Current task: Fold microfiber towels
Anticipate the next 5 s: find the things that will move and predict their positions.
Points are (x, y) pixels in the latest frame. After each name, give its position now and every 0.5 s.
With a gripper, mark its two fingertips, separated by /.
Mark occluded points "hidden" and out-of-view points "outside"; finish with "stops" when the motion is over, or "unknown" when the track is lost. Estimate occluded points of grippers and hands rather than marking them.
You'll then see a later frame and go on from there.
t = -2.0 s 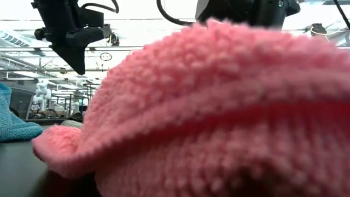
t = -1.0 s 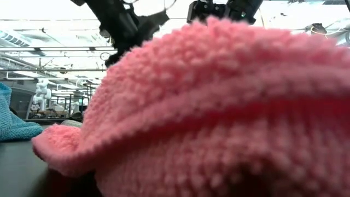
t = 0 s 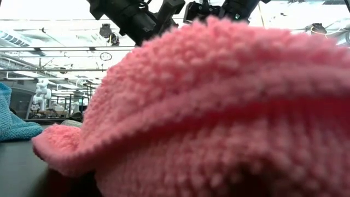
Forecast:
left gripper: (181, 68)/(188, 59) (176, 73)/(180, 69) (159, 83)/(163, 81) (138, 93)/(143, 92) (123, 107)/(128, 106) (112, 103)/(118, 102) (105, 101)/(116, 99) (98, 109)/(116, 106) (94, 117)/(115, 113) (94, 121)/(111, 118) (97, 122)/(108, 120)
right gripper: (200, 72)/(208, 77) (195, 70)/(199, 73) (195, 65)/(199, 68) (197, 53)/(201, 55) (197, 44)/(201, 46) (203, 45)/(208, 47) (209, 45)/(214, 47) (212, 41)/(217, 44) stops

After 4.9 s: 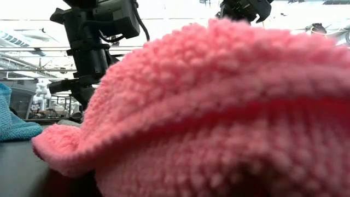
grey microfiber towel: (131, 125) (131, 125) (133, 125) (133, 125) (130, 124) (126, 122) (123, 121) (123, 121) (123, 121) (132, 120) hidden
left gripper: (97, 120)/(109, 119) (98, 127)/(107, 125) (109, 126)/(114, 125) (110, 121)/(116, 120) (98, 116)/(104, 117) (85, 111)/(92, 114) (74, 106)/(83, 110) (75, 99)/(83, 101) (75, 92)/(83, 92) stops
right gripper: (213, 39)/(218, 42) (213, 39)/(218, 42) (213, 39)/(218, 42) (214, 39)/(219, 42) (214, 39)/(219, 42) (213, 39)/(218, 42) (209, 44)/(215, 47) (189, 68)/(198, 72) (169, 92)/(182, 97) (185, 113)/(196, 117) (208, 115)/(215, 118)

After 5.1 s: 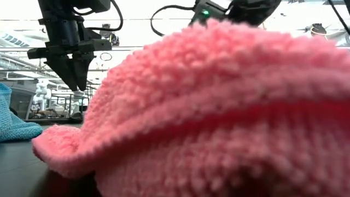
left gripper: (75, 91)/(83, 90) (92, 95)/(103, 93) (109, 100)/(122, 95) (114, 110)/(131, 103) (117, 121)/(137, 113) (116, 122)/(139, 113) (122, 122)/(145, 113) (124, 126)/(147, 116) (126, 130)/(150, 118) (127, 131)/(150, 120) (133, 132)/(149, 124)
right gripper: (213, 114)/(219, 117) (214, 106)/(223, 110) (215, 98)/(226, 103) (218, 101)/(230, 106) (222, 108)/(234, 113) (225, 109)/(238, 114) (225, 110)/(238, 115) (226, 117)/(238, 121) (232, 129)/(240, 131) stops

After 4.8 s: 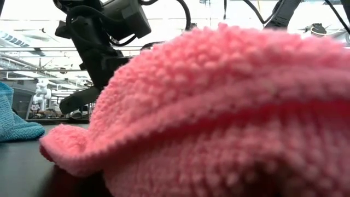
left gripper: (128, 132)/(149, 121) (141, 131)/(148, 128) (152, 110)/(158, 107) (153, 70)/(158, 68) (143, 53)/(148, 52) (138, 71)/(142, 70) (133, 93)/(138, 92) (128, 104)/(132, 103) (127, 96)/(134, 95) (136, 85)/(147, 81) (150, 84)/(161, 78)
right gripper: (234, 130)/(240, 131) (234, 130)/(240, 131) (212, 115)/(217, 118) (169, 62)/(173, 66) (157, 40)/(160, 44) (170, 64)/(174, 67) (183, 94)/(188, 95) (181, 105)/(186, 106) (180, 97)/(188, 99) (180, 77)/(190, 80) (165, 35)/(169, 40)

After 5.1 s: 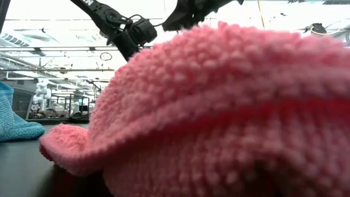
left gripper: (154, 84)/(164, 78) (148, 94)/(157, 90) (139, 87)/(146, 83) (127, 67)/(132, 64) (114, 47)/(118, 45) (96, 39)/(100, 38) stops
right gripper: (162, 25)/(164, 31) (171, 16)/(173, 20) (181, 27)/(184, 30) (191, 51)/(198, 55) (201, 76)/(211, 79) (202, 69)/(212, 72) (201, 66)/(211, 68) (195, 85)/(205, 88) (197, 80)/(207, 83) (203, 67)/(213, 70) (205, 59)/(214, 61)

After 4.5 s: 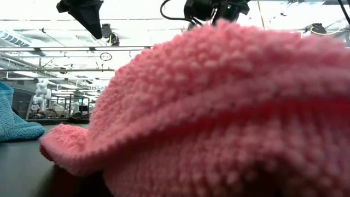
blue microfiber towel: (11, 118) (11, 118) (11, 118) (11, 118) (11, 118) (11, 118) (11, 118) (11, 118) (11, 118) (18, 116) (27, 115)
left gripper: (97, 39)/(102, 38) (96, 40)/(100, 39) (95, 41)/(99, 40) (94, 42)/(98, 41) outside outside outside outside outside outside (17, 125)/(27, 124)
right gripper: (203, 67)/(213, 70) (205, 59)/(214, 61) (208, 50)/(215, 53) (209, 43)/(215, 45) (205, 38)/(210, 40) (200, 33)/(205, 36) (197, 30)/(201, 32) (197, 29)/(201, 32) (197, 29)/(201, 32) (187, 31)/(191, 34) (162, 27)/(163, 33)

